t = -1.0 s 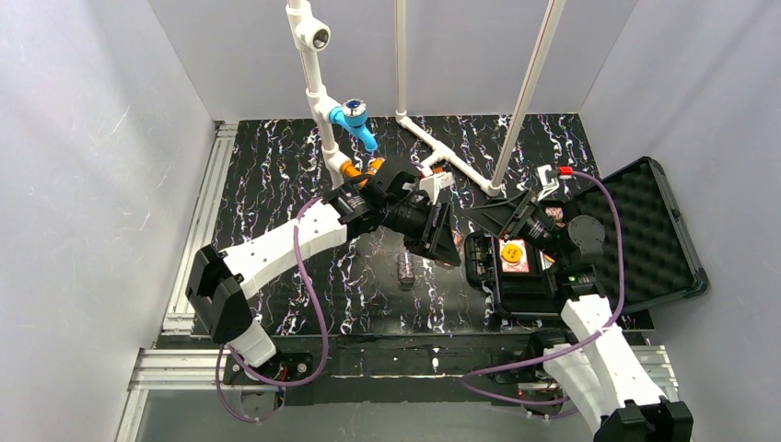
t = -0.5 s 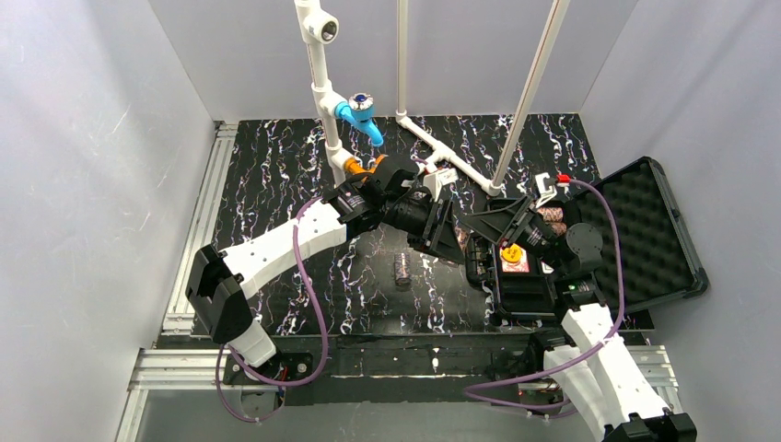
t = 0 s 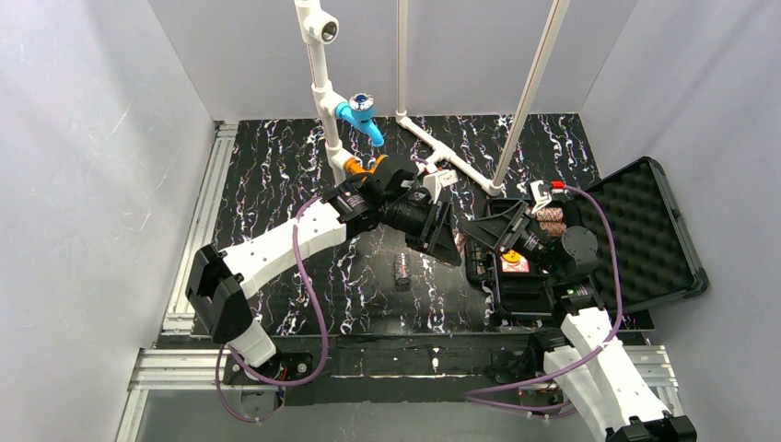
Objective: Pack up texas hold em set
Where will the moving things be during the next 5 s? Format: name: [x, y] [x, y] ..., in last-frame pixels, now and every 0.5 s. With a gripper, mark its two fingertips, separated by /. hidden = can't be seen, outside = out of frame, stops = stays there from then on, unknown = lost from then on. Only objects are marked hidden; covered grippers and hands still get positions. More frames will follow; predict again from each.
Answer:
red-and-white poker chip stack: [456, 245] [456, 247] [456, 250] [451, 258] [461, 256] [500, 256] [534, 269] [538, 290] [531, 286] [523, 281] [515, 277]
robot's left gripper: [453, 257]/[460, 261] [453, 258]/[459, 262] [451, 259]/[457, 263] [427, 263]/[445, 278] [424, 261]/[442, 277] [424, 263]/[445, 276] [421, 290]/[443, 308] [399, 303]/[421, 323] [384, 305]/[407, 325] stops
robot's right gripper: [461, 222]/[462, 226] [455, 230]/[456, 234] [448, 237]/[449, 239] [451, 239]/[457, 243] [463, 237]/[473, 243] [511, 242]/[525, 252] [547, 256]/[561, 270] [547, 280]/[558, 297] [533, 279]/[539, 297] [532, 271]/[535, 288] [530, 270]/[533, 287]

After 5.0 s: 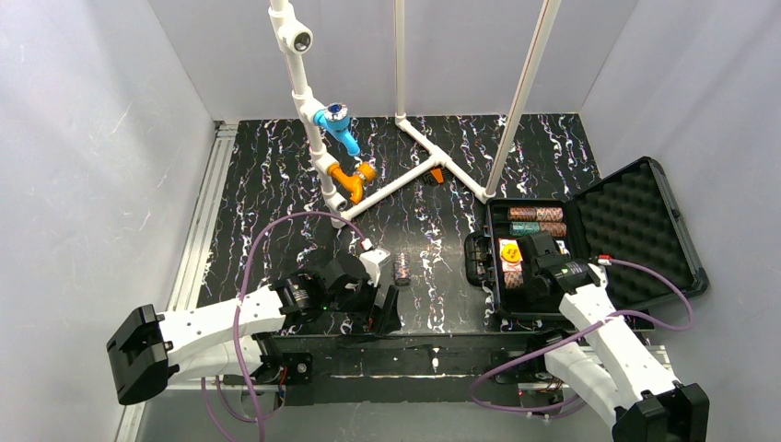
robot's left gripper: [378, 308]/[401, 326] [379, 308]/[401, 327] [379, 308]/[401, 327] [379, 308]/[401, 327] [371, 307]/[397, 322] [377, 303]/[406, 314] [390, 308]/[421, 321] [397, 282]/[425, 302] [396, 265]/[422, 280] [393, 262]/[415, 271] [393, 271]/[411, 277]
robot's right gripper: [530, 270]/[533, 288] [529, 270]/[532, 288] [526, 271]/[530, 288] [522, 264]/[531, 294] [526, 254]/[539, 288] [544, 258]/[563, 291] [550, 257]/[572, 290] [548, 255]/[571, 287] [546, 251]/[568, 282] [542, 247]/[564, 278] [539, 245]/[561, 275]

